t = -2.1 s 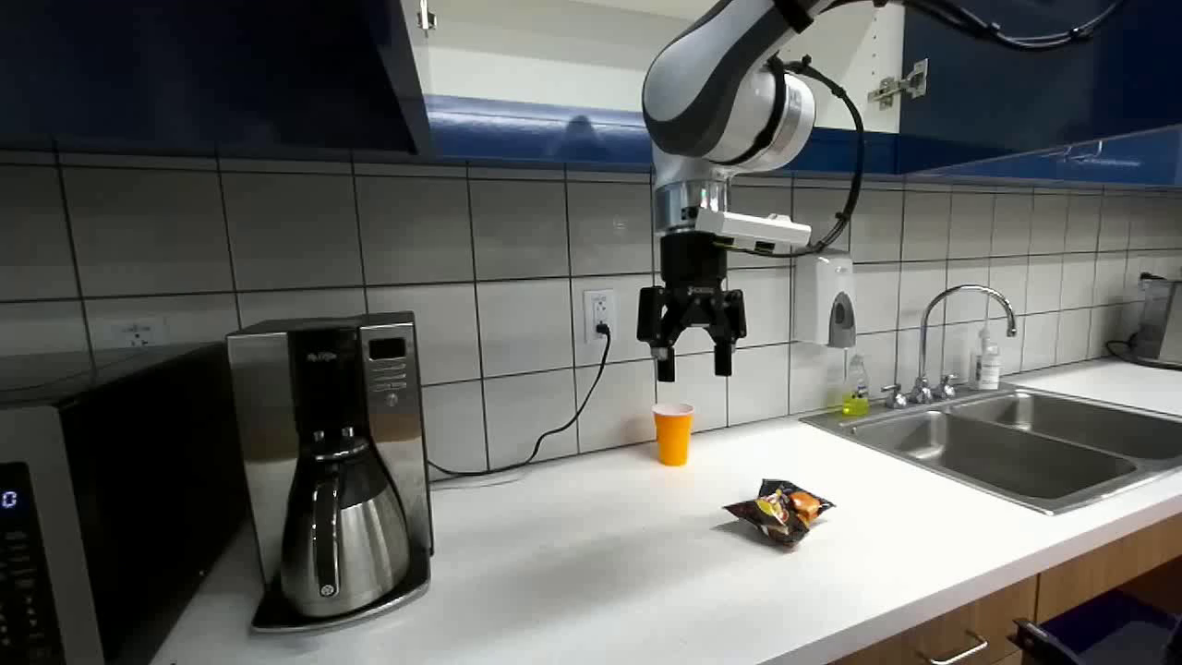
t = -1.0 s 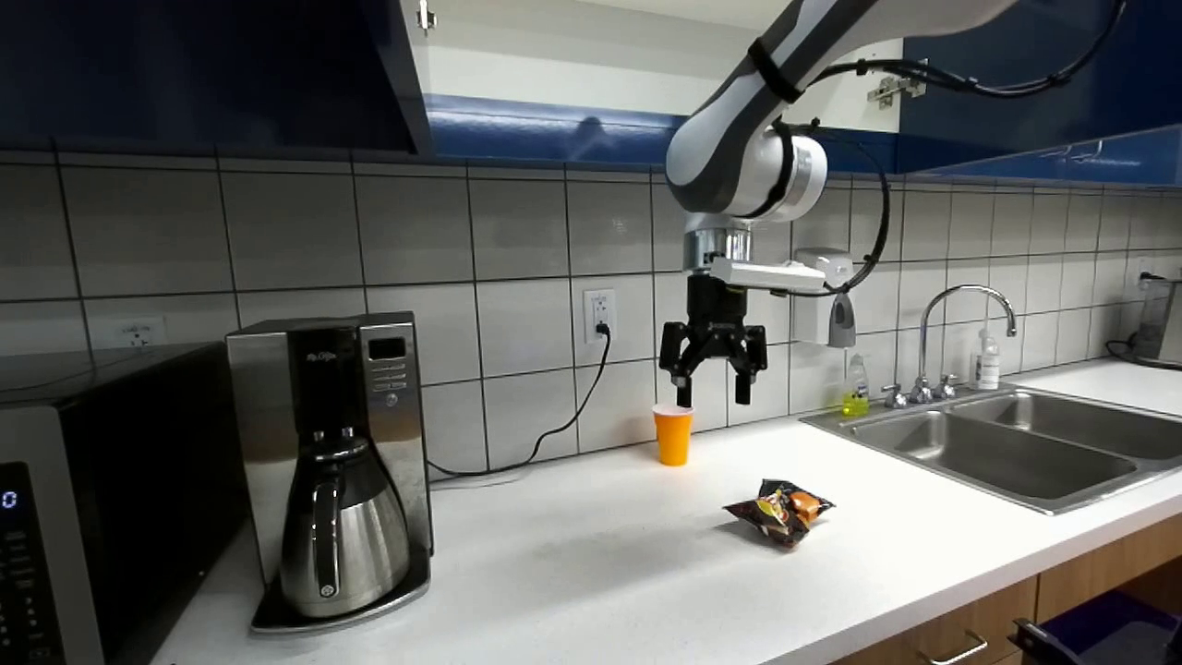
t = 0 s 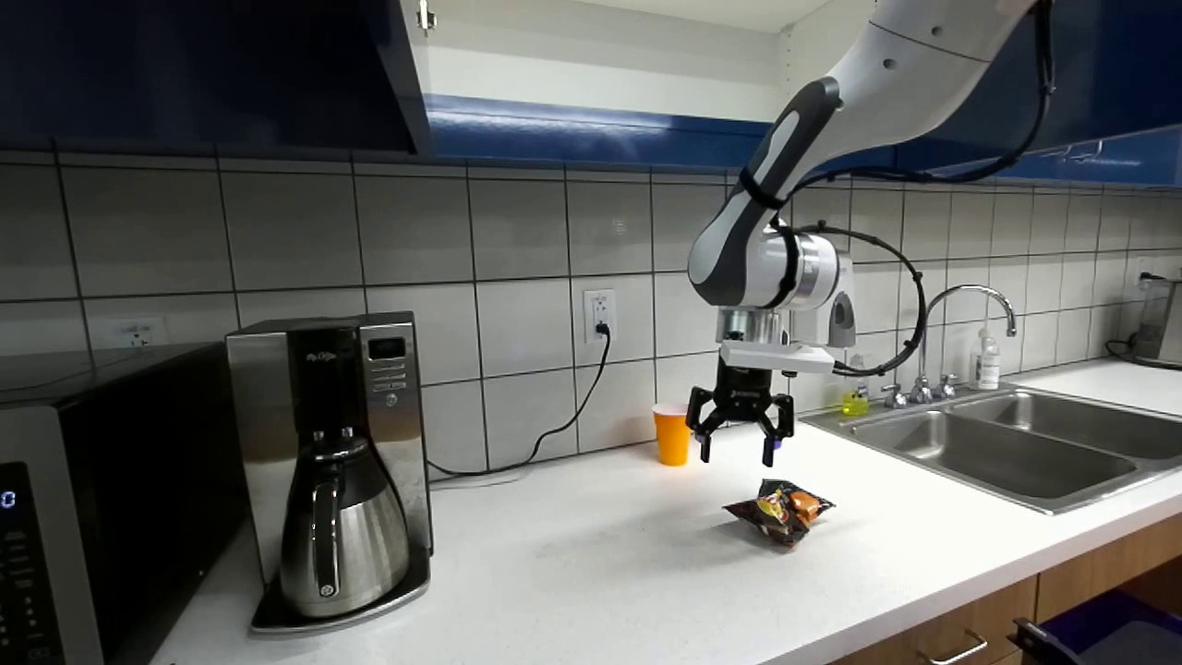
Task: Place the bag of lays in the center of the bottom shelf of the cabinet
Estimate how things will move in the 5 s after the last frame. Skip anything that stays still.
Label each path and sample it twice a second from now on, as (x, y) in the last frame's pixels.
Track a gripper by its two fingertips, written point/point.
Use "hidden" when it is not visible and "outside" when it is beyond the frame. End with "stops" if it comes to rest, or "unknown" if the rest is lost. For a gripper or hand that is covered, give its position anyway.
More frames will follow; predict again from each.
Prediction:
gripper: (764, 465)/(708, 462) (782, 480)/(724, 473) (793, 485)/(734, 474) (807, 491)/(749, 477) (810, 501)/(753, 485) (809, 505)/(753, 488) (809, 502)/(755, 486) (798, 503)/(745, 487) (791, 501)/(739, 486) (779, 504)/(741, 493) (760, 502)/(752, 499)

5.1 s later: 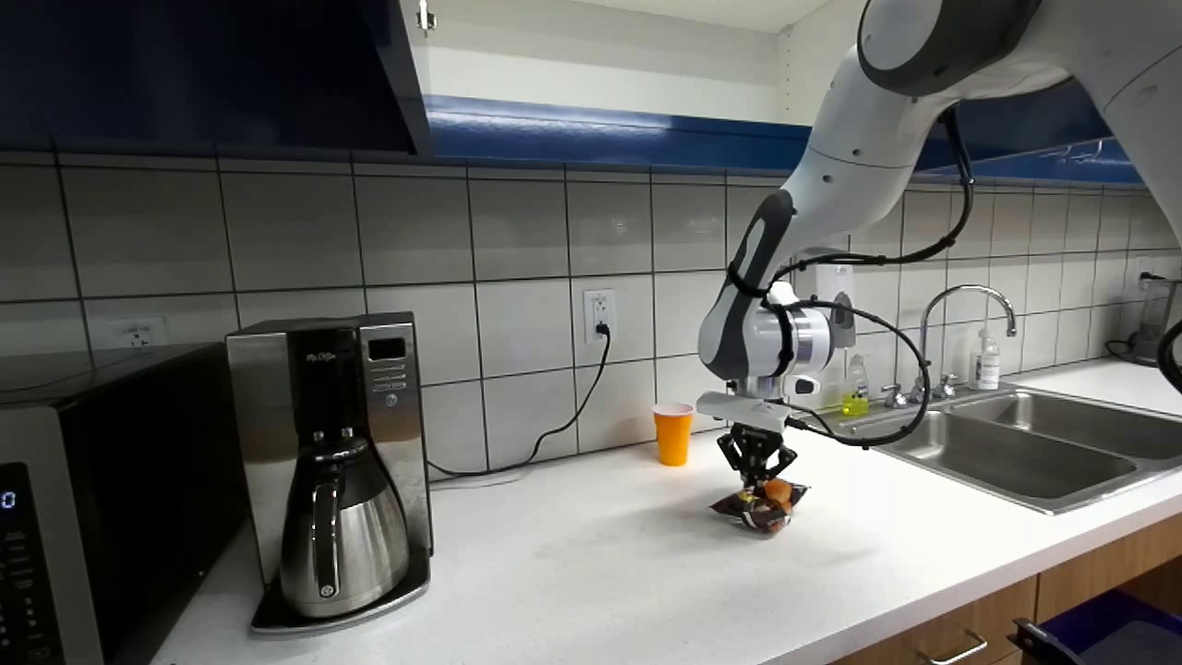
dark bag of Lays chips: (763, 506) (751, 502) (737, 495) (732, 484) (734, 480) (738, 475) (749, 428) (755, 317) (743, 190) (730, 103) (712, 76)
gripper: (756, 499)/(752, 498) (744, 495)/(743, 495) (726, 488)/(725, 488) (722, 476)/(721, 476) (724, 472)/(723, 472) (731, 468)/(731, 468) (745, 434)/(744, 434) (754, 310)/(753, 310) (740, 181)/(739, 182) (730, 90)/(729, 90) (713, 50)/(712, 50)

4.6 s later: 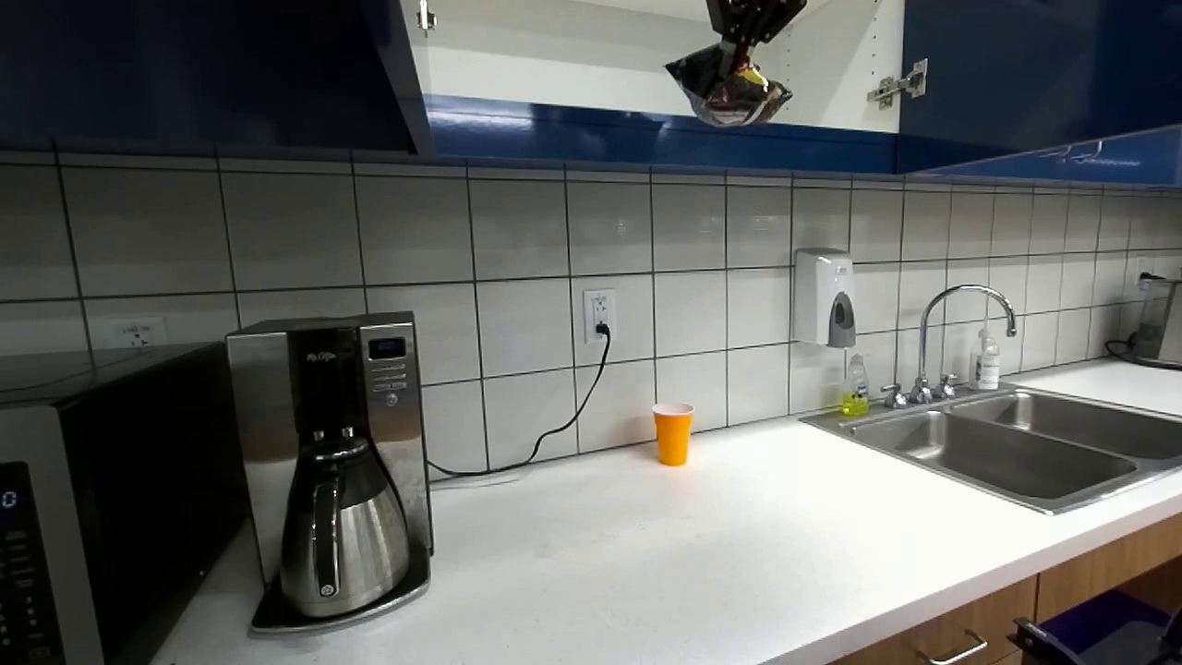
dark bag of Lays chips: (728, 87) (708, 74) (688, 61) (678, 72) (672, 81) (655, 93) (647, 103) (641, 111) stops
gripper: (728, 79)/(727, 79) (708, 46)/(707, 45) (682, 38)/(681, 38) (674, 67)/(674, 67) (666, 76)/(666, 76) (649, 89)/(649, 89) (640, 106)/(632, 106) (655, 95)/(618, 94) (663, 77)/(614, 72) (675, 59)/(624, 51) (713, 62)/(659, 61)

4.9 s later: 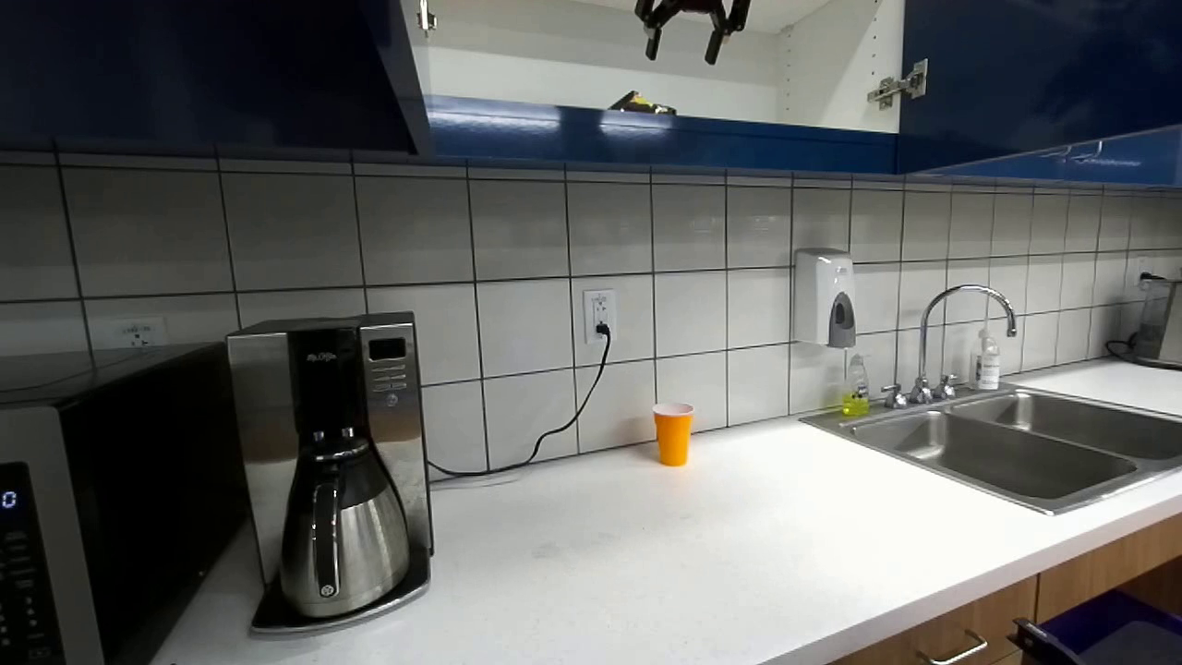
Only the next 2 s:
gripper: (706, 61)/(653, 59) (734, 76)/(682, 74) (753, 141)/(700, 140) (783, 230)/(728, 232) (800, 301)/(745, 307)

